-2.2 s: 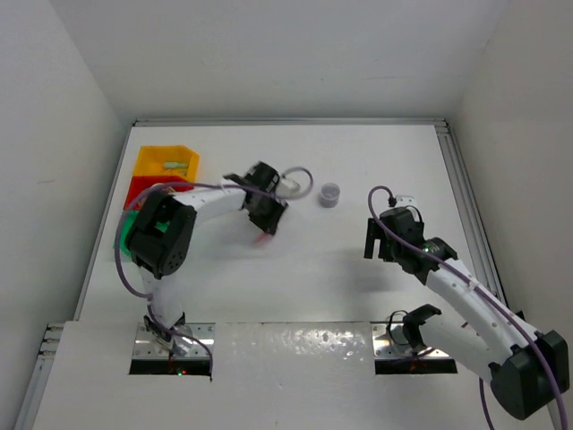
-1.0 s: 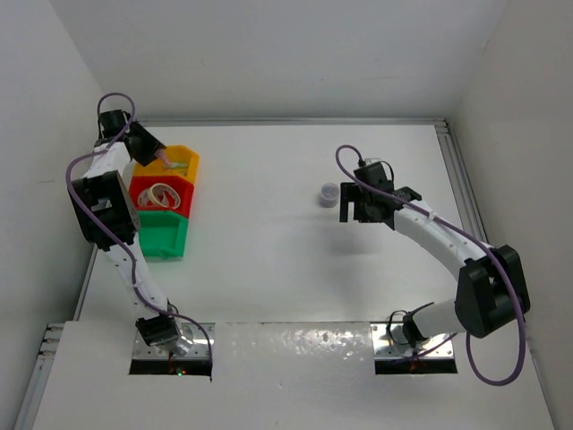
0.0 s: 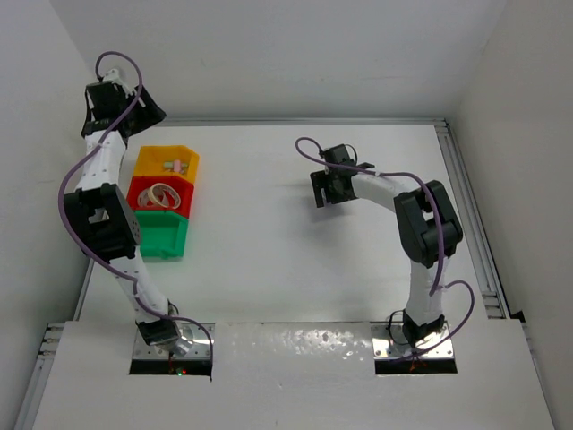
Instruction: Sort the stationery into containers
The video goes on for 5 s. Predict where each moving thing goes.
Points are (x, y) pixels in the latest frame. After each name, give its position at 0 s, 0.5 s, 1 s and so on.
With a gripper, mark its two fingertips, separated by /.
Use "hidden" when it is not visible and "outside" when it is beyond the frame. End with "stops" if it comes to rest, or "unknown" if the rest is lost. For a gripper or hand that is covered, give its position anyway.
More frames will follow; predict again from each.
small clear round tub: (329, 194) (329, 194) (330, 194) (322, 193) (311, 196) (311, 202) hidden hidden hidden hidden (246, 193)
robot's left gripper: (148, 122)/(163, 114) (156, 133)/(171, 127) (170, 132)/(185, 128) (227, 152)/(243, 159) (254, 171)/(255, 193) (277, 196)/(282, 213) (291, 192)/(303, 192) (296, 191)/(306, 193) (296, 198)/(304, 199) (297, 195)/(303, 195) (245, 187)/(252, 186)
robot's right gripper: (321, 203)/(342, 198) (322, 202)/(338, 198) (323, 200)/(338, 195) (323, 211)/(338, 202) (310, 206)/(322, 195) (308, 220)/(321, 208) (300, 212)/(315, 200) (296, 211)/(311, 200) (296, 206)/(312, 195) (294, 204)/(310, 193) (287, 207)/(313, 189)

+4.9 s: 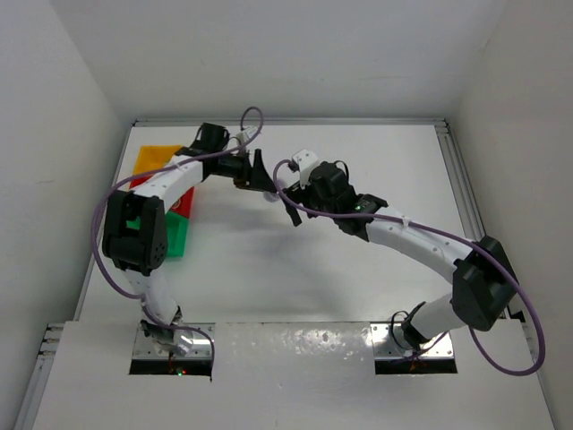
small clear round tub: (273, 192) (166, 197) (149, 223) (153, 232) (153, 232) (147, 233) (141, 233) (141, 233) (146, 233) (158, 234) (158, 234)
green bin: (152, 235) (152, 235) (152, 235) (143, 236) (140, 236) (139, 236) (138, 236) (138, 236) (142, 236) (154, 236) (154, 236)
robot's left gripper: (269, 190)/(276, 190) (157, 200)/(166, 197) (141, 226)/(149, 223) (147, 235)/(154, 232) (146, 234)/(154, 231) (136, 227)/(151, 223) (126, 214)/(141, 212) (95, 196)/(98, 195) (105, 225)/(107, 224) (118, 239)/(120, 238) (72, 219)/(84, 215)
robot's right gripper: (288, 208)/(313, 190) (290, 216)/(315, 196) (288, 219)/(311, 200) (285, 216)/(309, 198) (286, 218)/(310, 200) (286, 218)/(309, 198) (287, 219)/(310, 199) (288, 222)/(311, 202) (290, 224)/(313, 204) (292, 224)/(315, 204) (350, 207)/(381, 204)

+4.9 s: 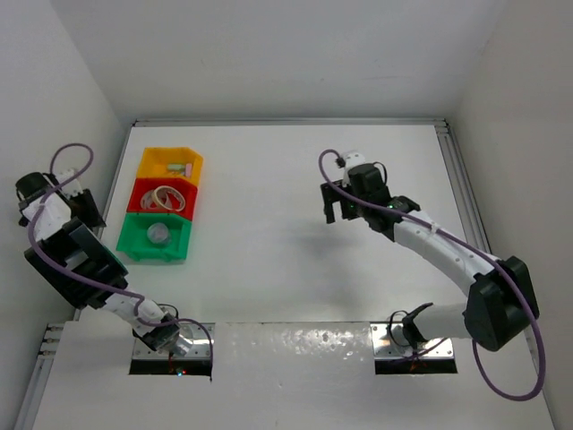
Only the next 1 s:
robot's left gripper: (96, 228)/(104, 225) (69, 242)/(83, 237) (76, 255)/(90, 249)
robot's right gripper: (326, 209)/(355, 201) (387, 221)/(419, 229) (396, 221)/(428, 233)

